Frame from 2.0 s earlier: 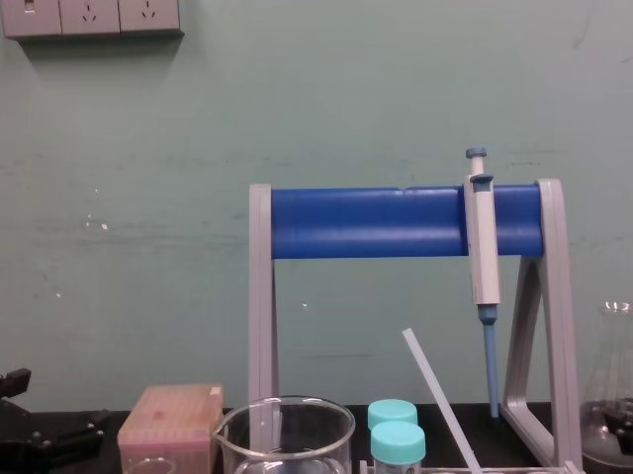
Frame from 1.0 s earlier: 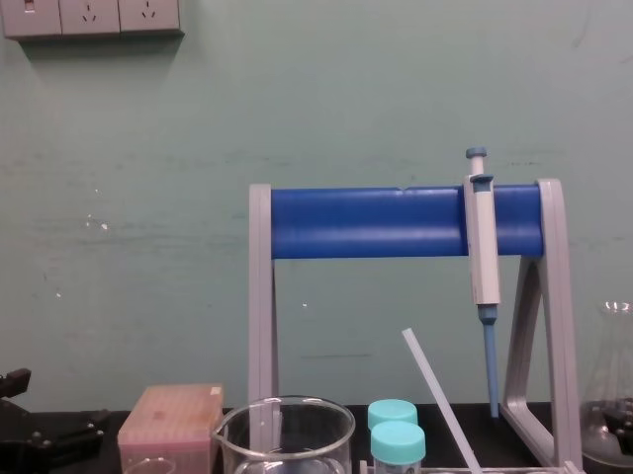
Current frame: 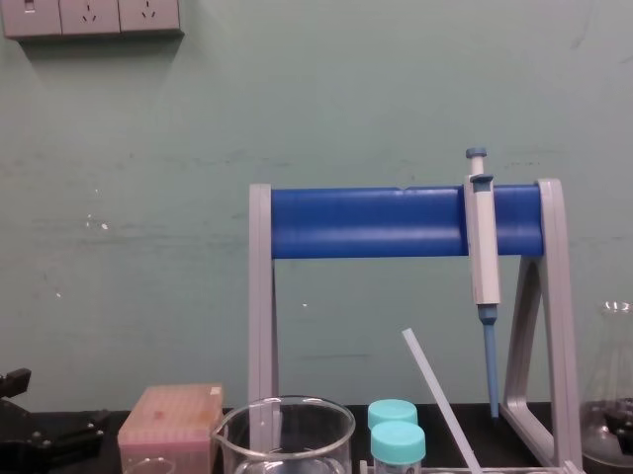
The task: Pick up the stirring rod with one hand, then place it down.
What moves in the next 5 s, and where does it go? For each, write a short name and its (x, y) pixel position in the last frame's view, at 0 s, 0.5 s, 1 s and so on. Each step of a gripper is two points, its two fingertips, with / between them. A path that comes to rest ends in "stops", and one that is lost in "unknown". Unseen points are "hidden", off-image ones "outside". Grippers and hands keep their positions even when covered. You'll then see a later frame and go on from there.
white stirring rod: (472, 462) (472, 462) (472, 462) (472, 462) (472, 462) (472, 462) (471, 462) (473, 433) (492, 298) (515, 216) (543, 212)
right gripper: (609, 421)/(631, 393) (524, 352)/(579, 330) (434, 368)/(486, 341) (383, 385)/(433, 355) (373, 390)/(425, 360) (381, 385)/(418, 365) (395, 378)/(408, 370) (408, 347)/(416, 342) (449, 203)/(459, 200) (485, 117)/(496, 114) (512, 116)/(523, 113)

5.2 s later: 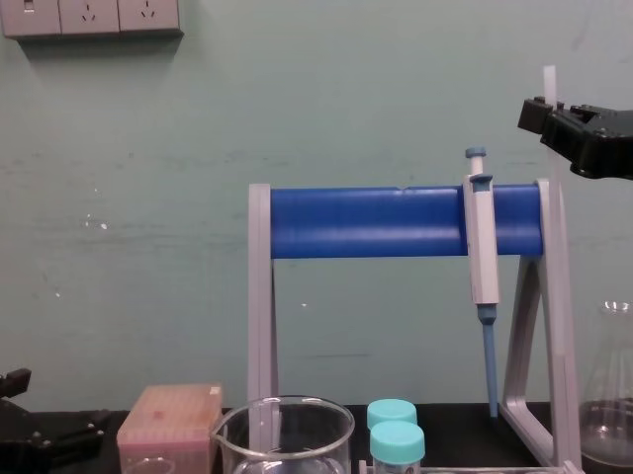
white stirring rod: (555, 210) (552, 216) (550, 219) (548, 222) (549, 224) (550, 226) (539, 236) (507, 274) (494, 340) (494, 383) (495, 420)
right gripper: (523, 116)/(534, 113) (519, 121)/(530, 118) (517, 125)/(528, 122) (516, 129)/(527, 126) (517, 131)/(528, 128) (517, 133)/(528, 130) (508, 139)/(518, 136) (473, 167)/(484, 164) (455, 230)/(466, 227) (451, 276)/(462, 271) (449, 315)/(459, 310)

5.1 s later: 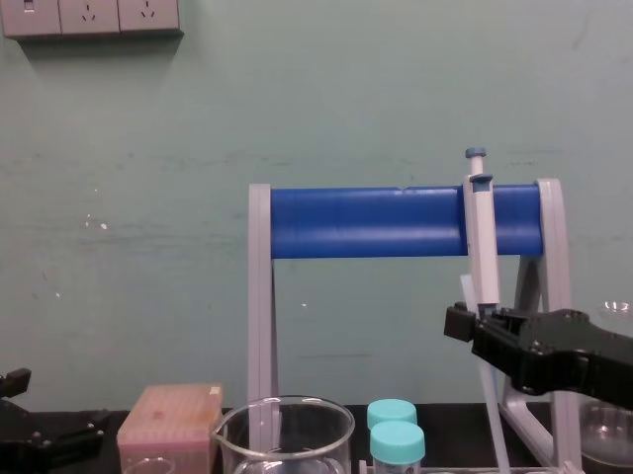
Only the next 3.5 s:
white stirring rod: (496, 428) (492, 437) (488, 447) (484, 455) (479, 458) (474, 461) stops
right gripper: (449, 323)/(459, 318) (445, 334)/(455, 329) (441, 345)/(451, 340) (441, 352)/(455, 346) (456, 347)/(490, 333) (472, 341)/(526, 320) (540, 370)/(587, 345) (602, 402)/(631, 375)

